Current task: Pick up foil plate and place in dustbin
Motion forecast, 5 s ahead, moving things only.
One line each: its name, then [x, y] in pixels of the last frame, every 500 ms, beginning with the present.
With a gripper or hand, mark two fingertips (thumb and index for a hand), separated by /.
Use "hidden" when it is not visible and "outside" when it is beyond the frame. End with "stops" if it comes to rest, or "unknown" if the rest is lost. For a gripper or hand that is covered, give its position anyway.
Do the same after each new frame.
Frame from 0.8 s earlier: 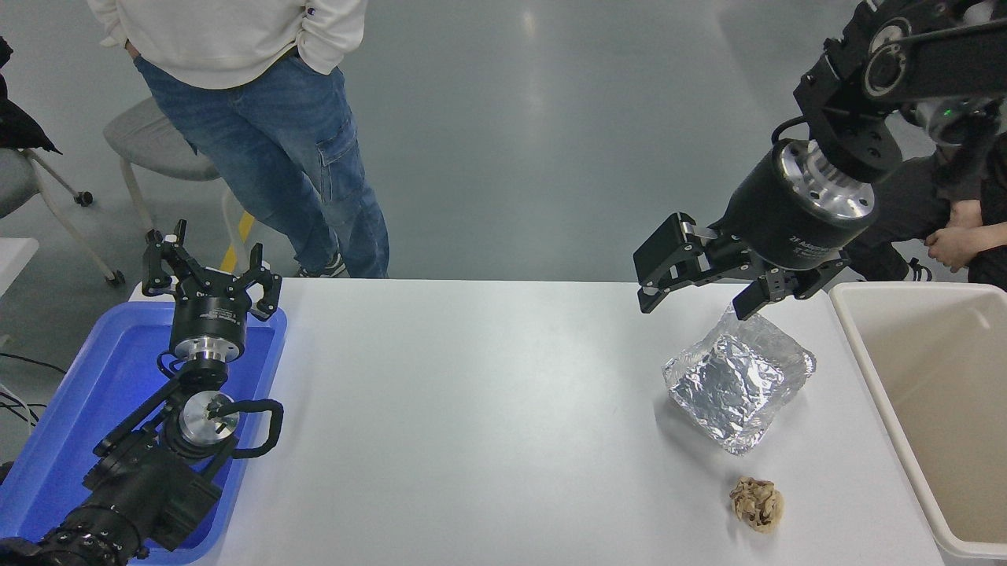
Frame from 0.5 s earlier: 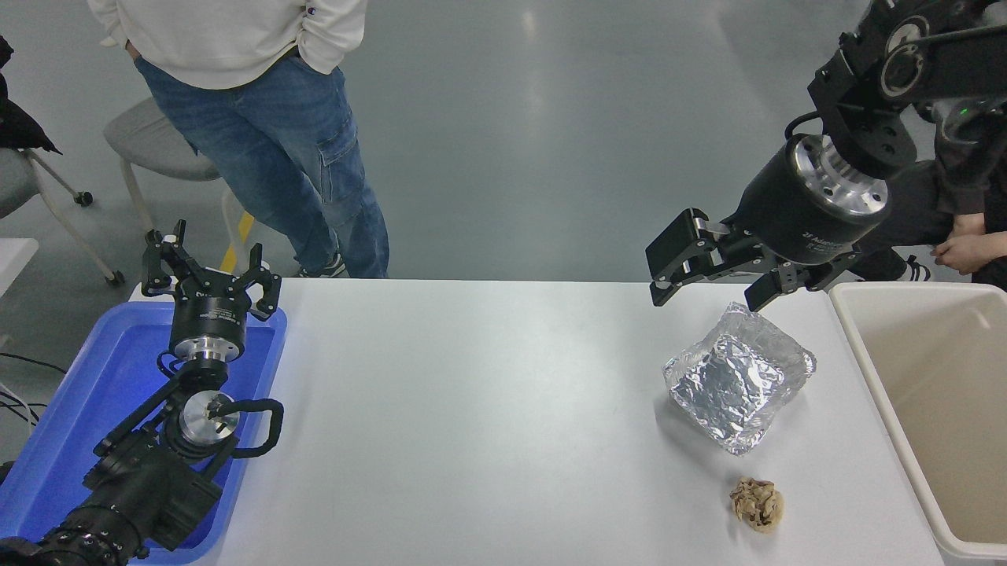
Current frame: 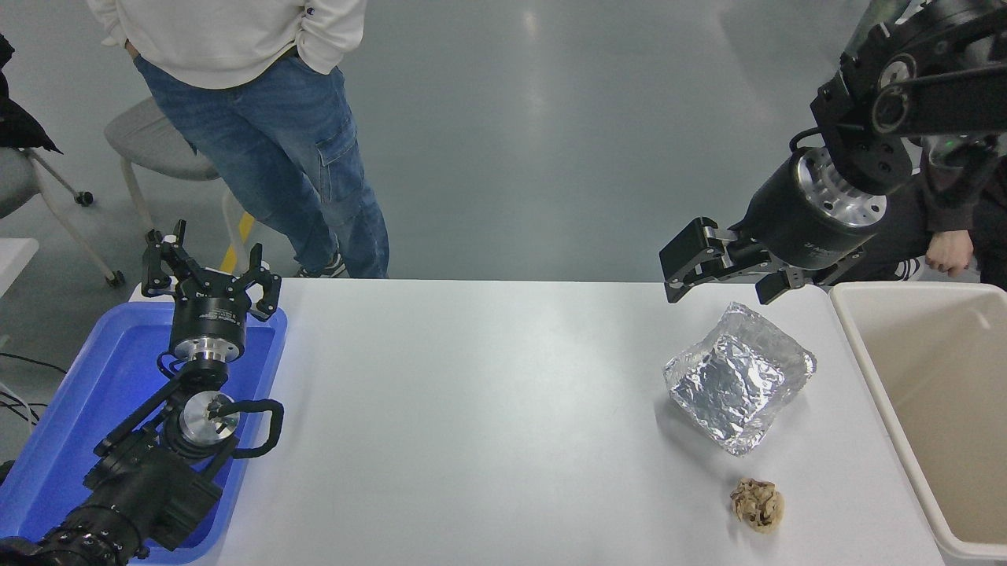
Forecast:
crumpled silver foil plate: [740, 377] [740, 377] [740, 377] [740, 377] [740, 377] [734, 378] [742, 342] [801, 244] [866, 199] [944, 236] [992, 308]
crouching person's hand: [963, 263]/[950, 274] [926, 168]/[916, 187] [950, 162]/[946, 189] [950, 163]/[951, 189] [950, 164]/[952, 190] [949, 166]/[950, 192] [949, 165]/[949, 190] [949, 164]/[947, 184] outside [949, 168]/[949, 197] [949, 168]/[949, 196]
robot's right gripper: [677, 292]/[761, 294] [774, 296]/[852, 312] [813, 359]/[882, 383] [767, 378]/[825, 409] [764, 404]/[785, 417] [771, 401]/[771, 401] [786, 348]/[786, 348] [858, 232]/[858, 232] [915, 180]/[915, 180] outside outside

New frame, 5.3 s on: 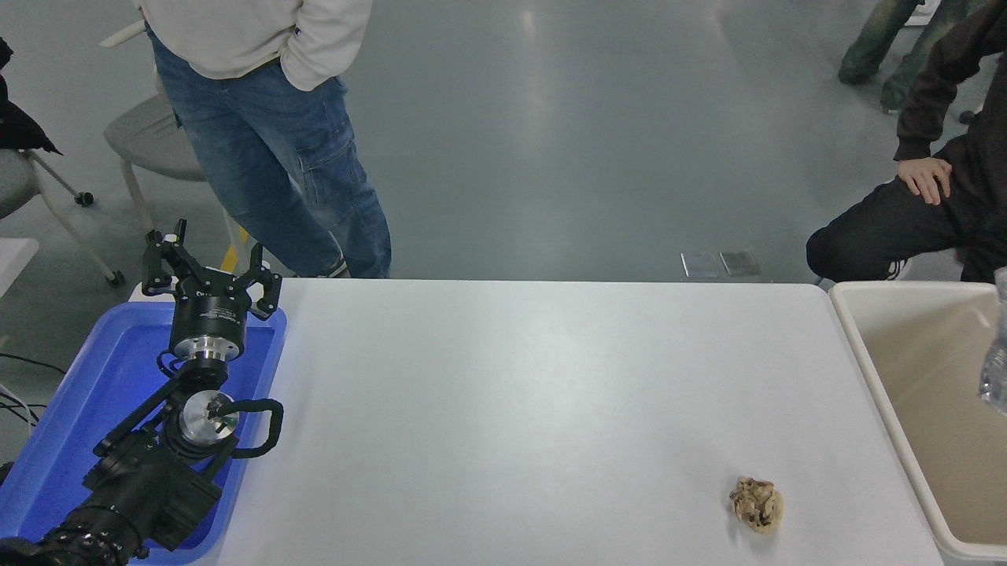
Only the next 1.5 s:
crumpled silver foil plate: [998, 355] [978, 397] [969, 428] hidden
robot's right gripper: outside outside [1005, 391]/outside [899, 307]/[975, 322]

